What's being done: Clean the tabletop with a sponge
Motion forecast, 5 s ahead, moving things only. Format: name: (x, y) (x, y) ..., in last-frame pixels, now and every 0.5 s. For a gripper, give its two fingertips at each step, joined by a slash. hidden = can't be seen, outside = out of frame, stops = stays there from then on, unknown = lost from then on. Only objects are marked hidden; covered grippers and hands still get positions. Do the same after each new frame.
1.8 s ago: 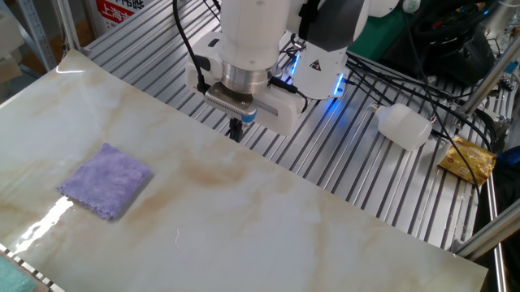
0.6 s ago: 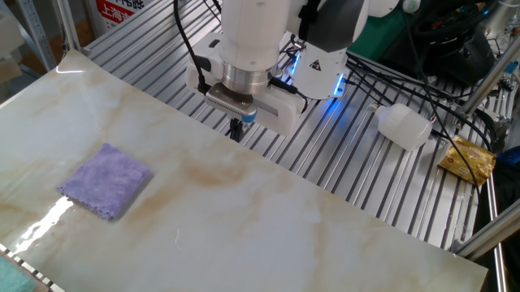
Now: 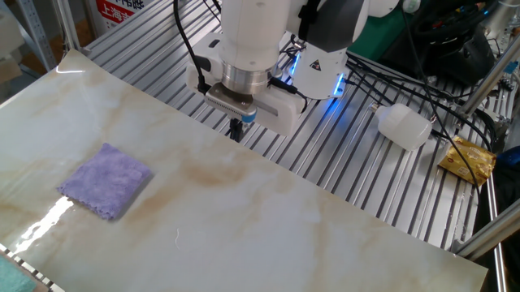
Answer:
gripper: (236, 139)/(236, 139) (236, 139)/(236, 139) (236, 139)/(236, 139) (235, 139)/(235, 139) (230, 141)/(230, 141) (225, 143)/(225, 143) (223, 147)/(223, 147) (223, 147)/(223, 147) (223, 153)/(223, 153) stops

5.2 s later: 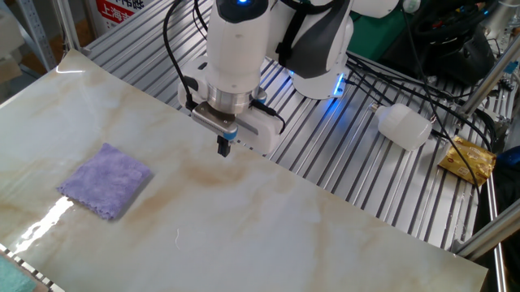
gripper: (223, 154)/(223, 154) (223, 155)/(223, 155) (223, 157)/(223, 157) (221, 158)/(221, 158) (217, 158)/(217, 158) (217, 159)/(217, 159) (221, 160)/(221, 160) (213, 158)/(213, 158) (207, 160)/(207, 160) (202, 160)/(202, 160) (202, 160)/(202, 160)

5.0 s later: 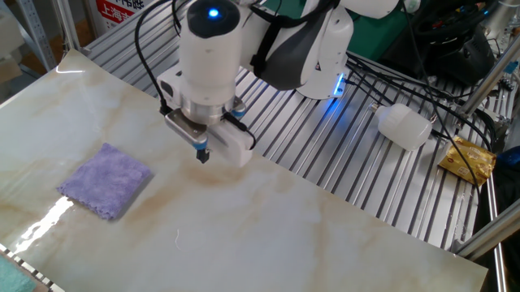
gripper: (202, 160)/(202, 160) (204, 158)/(204, 158) (180, 159)/(180, 159) (149, 166)/(149, 166) (137, 170)/(137, 170) (138, 170)/(138, 170) (135, 171)/(135, 171) (135, 171)/(135, 171) (135, 171)/(135, 171) (110, 159)/(127, 180) (95, 156)/(114, 180)

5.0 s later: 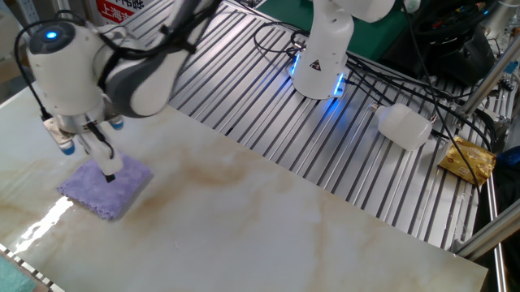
gripper: (91, 155)/(110, 179) (87, 160)/(105, 184) (92, 165)/(106, 193) (93, 170)/(107, 197) (95, 168)/(109, 195) (102, 166)/(114, 194) (102, 166)/(113, 194) (101, 168)/(112, 195) stops

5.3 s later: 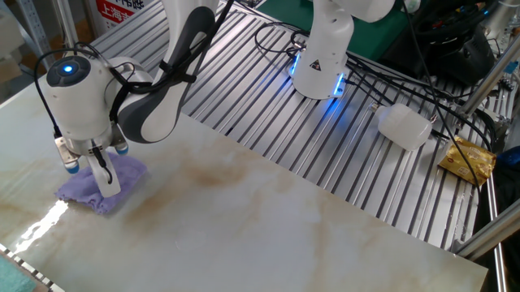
purple cleaning cloth: (102, 180) (101, 180) (101, 179) (102, 177) (105, 174) (109, 168) (132, 176) (151, 193) (157, 202) stops
gripper: (100, 171)/(112, 198) (100, 171)/(112, 198) (100, 171)/(112, 198) (104, 183)/(105, 186) (107, 175)/(108, 178) (119, 170)/(120, 172) (133, 176)/(134, 178) (158, 195)/(159, 197) (158, 205)/(160, 208) stops

